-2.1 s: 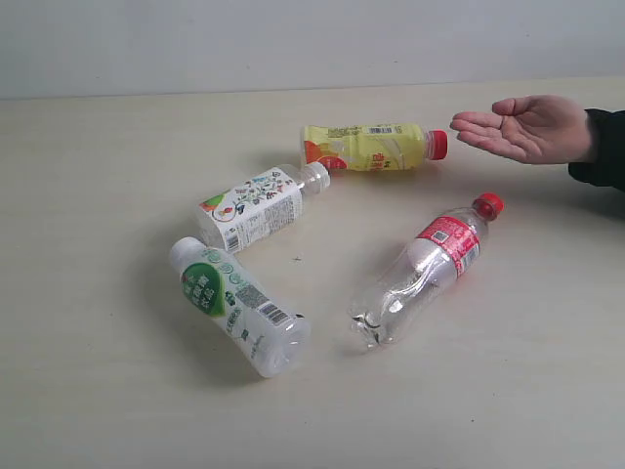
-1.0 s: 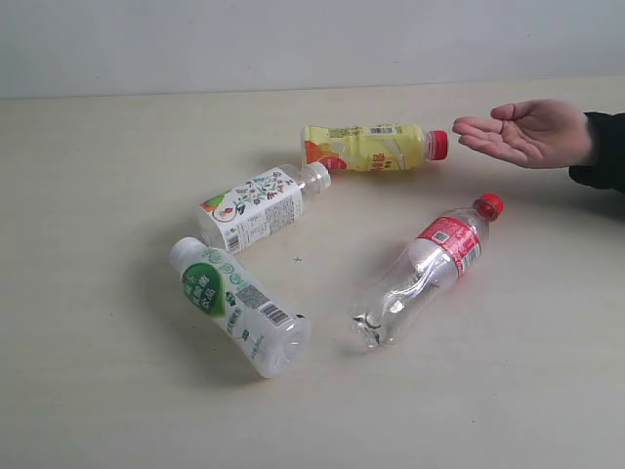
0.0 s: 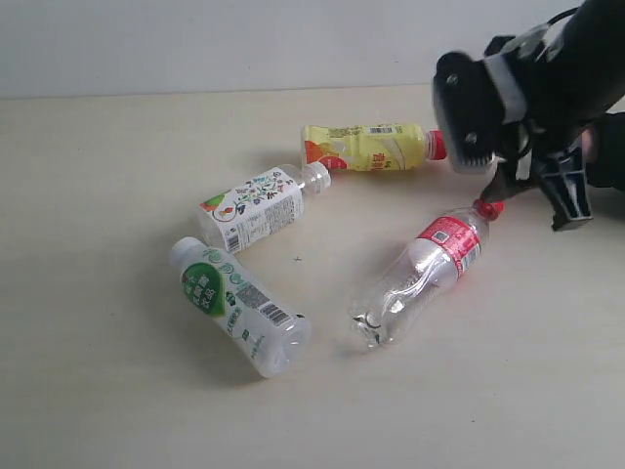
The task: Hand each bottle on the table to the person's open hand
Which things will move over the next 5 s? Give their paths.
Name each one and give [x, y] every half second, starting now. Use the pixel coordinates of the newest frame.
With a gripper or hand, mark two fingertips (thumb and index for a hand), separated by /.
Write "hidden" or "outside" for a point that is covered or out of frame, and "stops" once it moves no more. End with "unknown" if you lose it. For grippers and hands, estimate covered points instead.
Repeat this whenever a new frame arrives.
clear cola bottle with red label: [427, 271] [427, 271] [427, 271] [430, 269] [442, 245] [468, 190] [509, 127] [528, 109] [521, 121] stops
robot's right gripper: [491, 198]/[477, 160] [454, 289]/[400, 224] [442, 304]/[388, 244] [430, 305]/[388, 257] [437, 307]/[409, 275] [413, 152]/[417, 113] [531, 47]/[574, 33] [491, 72]/[528, 62] [482, 103]/[518, 94] [464, 97]/[523, 81] [466, 96]/[543, 71]

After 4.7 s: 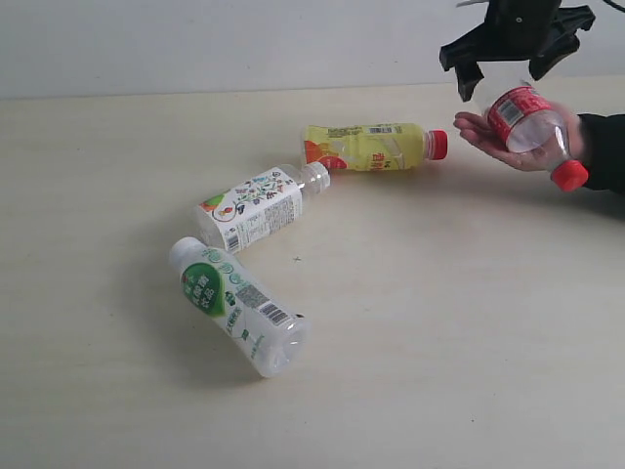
clear cola bottle with red label: [519, 121] [519, 121] [537, 123] hidden hidden hidden hidden hidden hidden hidden hidden
person's hand: [485, 111]/[456, 115] [485, 111]/[456, 116] [554, 129]/[477, 116] outside outside [607, 66]/[589, 75] [484, 128]/[451, 134] [484, 131]/[453, 136] [484, 134]/[455, 138] stops
robot's right gripper: [467, 97]/[533, 77] [476, 75]/[557, 47] outside outside outside outside outside [188, 164]/[286, 103] [177, 280]/[256, 201] [185, 305]/[258, 230] [203, 343]/[269, 269]

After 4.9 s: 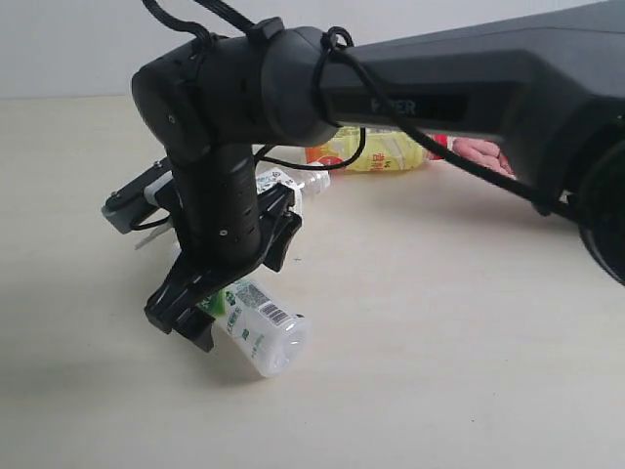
white bottle with green label: [241, 307] [241, 310] [241, 312] [226, 245] [372, 84] [520, 64] [542, 95] [536, 129] [530, 156] stops
robot's right gripper: [201, 340]/[268, 266] [206, 354]/[268, 284] [220, 340]/[260, 299] [206, 295]/[251, 252] [331, 87]/[385, 66] [495, 70]/[553, 60] [523, 97]/[581, 89] [502, 157]/[555, 150] [498, 175]/[549, 167] [494, 175]/[552, 166] [482, 173]/[565, 159]

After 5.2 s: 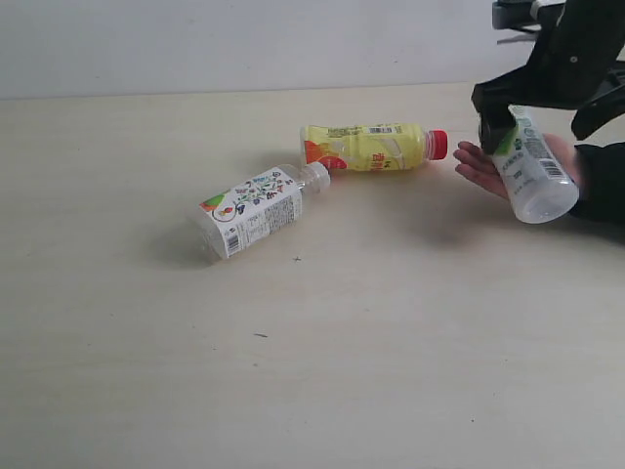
person's hand: [490, 139]/[459, 145] [527, 134]/[474, 138] outside outside [488, 157]/[451, 168] [492, 157]/[456, 171] [495, 156]/[458, 170] [494, 154]/[458, 166] [494, 150]/[457, 158] stops
robot's right gripper: [487, 149]/[573, 135] [535, 50]/outside outside outside outside [492, 22]/[492, 22] [353, 103]/[353, 102] [264, 156]/[264, 155] [259, 182]/[227, 112] [261, 208]/[230, 142] [267, 233]/[236, 171]

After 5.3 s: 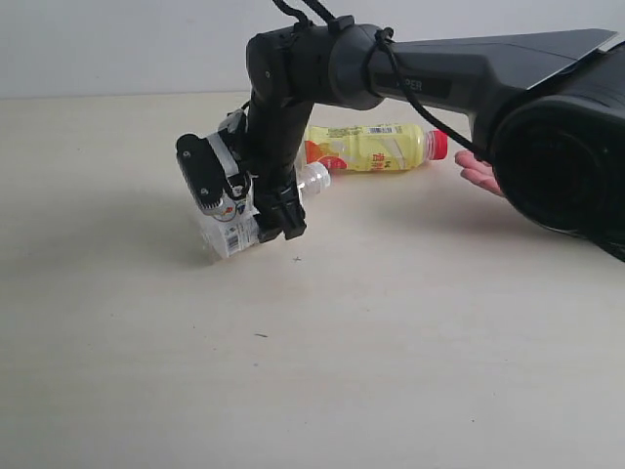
clear bottle with white floral label: [260, 208] [248, 157] [237, 106] [290, 67] [385, 35] [481, 3] [528, 61] [522, 143] stops
robot's right gripper: [266, 237]/[241, 184] [270, 237]/[249, 194] [238, 157]/[233, 104] [235, 70]/[259, 16] [339, 23]/outside outside [473, 53]/[535, 45] [486, 135]/[544, 128] [500, 144]/[556, 137] [488, 145]/[542, 140] [476, 148]/[548, 141]

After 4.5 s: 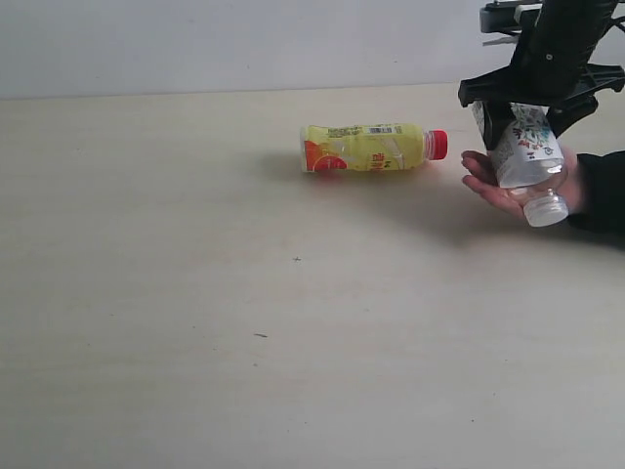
person's hand: [496, 148]/[462, 154] [497, 148]/[462, 154] [498, 148]/[462, 154] [528, 147]/[478, 155] outside outside outside outside [545, 146]/[517, 165] [487, 153]/[457, 167] [482, 156]/[452, 170]
robot's right gripper: [488, 145]/[542, 140] [477, 148]/[547, 141] [473, 144]/[553, 133] [512, 44]/[606, 21] outside outside outside outside outside [470, 19]/outside [381, 124]/[393, 58]

